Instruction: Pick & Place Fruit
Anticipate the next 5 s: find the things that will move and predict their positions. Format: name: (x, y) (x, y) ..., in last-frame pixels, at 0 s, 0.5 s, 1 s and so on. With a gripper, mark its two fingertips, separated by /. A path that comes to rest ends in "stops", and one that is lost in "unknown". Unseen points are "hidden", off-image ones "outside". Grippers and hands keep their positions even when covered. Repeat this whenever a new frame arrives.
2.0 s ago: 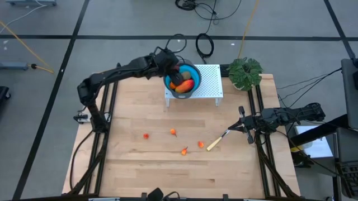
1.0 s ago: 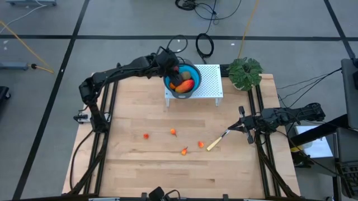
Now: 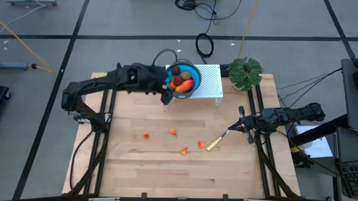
small red-orange cherry: (146, 136) (146, 136) hidden hidden hidden hidden hidden hidden hidden hidden (168, 127)
robot's left gripper: (167, 83)/(173, 90) (163, 108)/(166, 112) (152, 120)/(153, 120) (145, 133)/(145, 134) (139, 132)/(145, 134) (135, 133)/(148, 136) (138, 133)/(149, 136) (139, 133)/(148, 135) (140, 134)/(146, 136) (142, 134)/(146, 135) (164, 127)/(167, 129)

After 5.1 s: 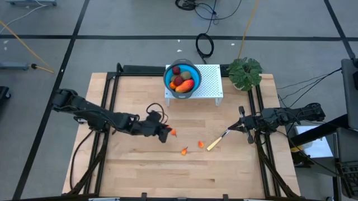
small red-orange cherry: (168, 127) (178, 125) (178, 115) (178, 106) (178, 95) (174, 78) hidden hidden hidden hidden hidden
robot's left gripper: (170, 127)/(172, 129) (182, 123)/(181, 127) (179, 118)/(179, 124) (180, 111)/(180, 115) (181, 94)/(181, 95) (178, 77)/(181, 78) (172, 69)/(175, 71) (170, 74)/(173, 76) (171, 76)/(174, 78) stops

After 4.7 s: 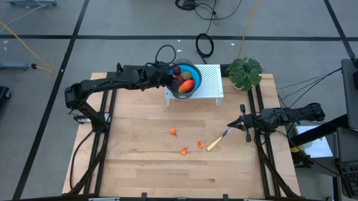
robot's left gripper: (173, 76)/(177, 78) (172, 73)/(177, 77) (173, 75)/(178, 80) (176, 100)/(180, 103) (178, 118)/(179, 120) (180, 132)/(180, 133) (180, 136)/(180, 136) (184, 147)/(185, 147) (179, 150)/(179, 150) (178, 144)/(178, 149) (177, 135)/(175, 145)

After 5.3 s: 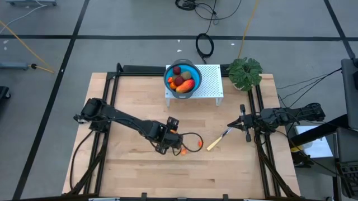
small orange cherry: (173, 131) hidden hidden hidden hidden hidden (194, 124) (202, 120) (205, 114) (205, 108) (200, 97)
robot's left gripper: (176, 130)/(171, 139) (178, 128)/(171, 136) (177, 129)/(170, 136) (177, 129)/(170, 135) (175, 131)/(172, 133) (179, 126)/(178, 130) (196, 123)/(197, 127) (205, 120)/(206, 121) (207, 118)/(209, 117) (208, 113)/(209, 116) (202, 95)/(204, 99)

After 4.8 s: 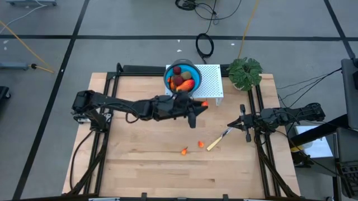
small orange cherry: (205, 104) (192, 86) hidden hidden hidden (172, 74) stops
robot's left gripper: (206, 103)/(208, 106) (193, 84)/(195, 87) (173, 69)/(176, 72) (171, 71)/(173, 74) (170, 74)/(173, 77) (168, 71)/(173, 77) (166, 79)/(170, 85) (172, 100)/(172, 100) (168, 112)/(168, 112) (152, 119)/(153, 119) (145, 123)/(145, 123)
robot's right gripper: (227, 125)/(227, 125) (227, 125)/(227, 125) (227, 125)/(227, 125) (227, 125)/(227, 125) (227, 125)/(227, 125) (227, 123)/(227, 123) (226, 128)/(226, 128) (222, 141)/(222, 141) (214, 141)/(214, 141) (200, 143)/(200, 143) (194, 146)/(194, 146)

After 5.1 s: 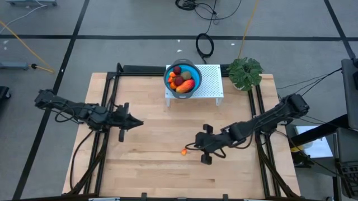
robot's left gripper: (144, 123)/(144, 124) (139, 125)/(139, 125) (139, 127)/(139, 127) (139, 130)/(139, 130) (140, 127)/(140, 128) stops
robot's right gripper: (194, 147)/(194, 147) (196, 146)/(196, 146) (196, 146)/(196, 146) (198, 149)/(199, 145) (198, 151)/(200, 145) (197, 150)/(200, 144) (192, 151)/(196, 143) (197, 149)/(201, 140) stops

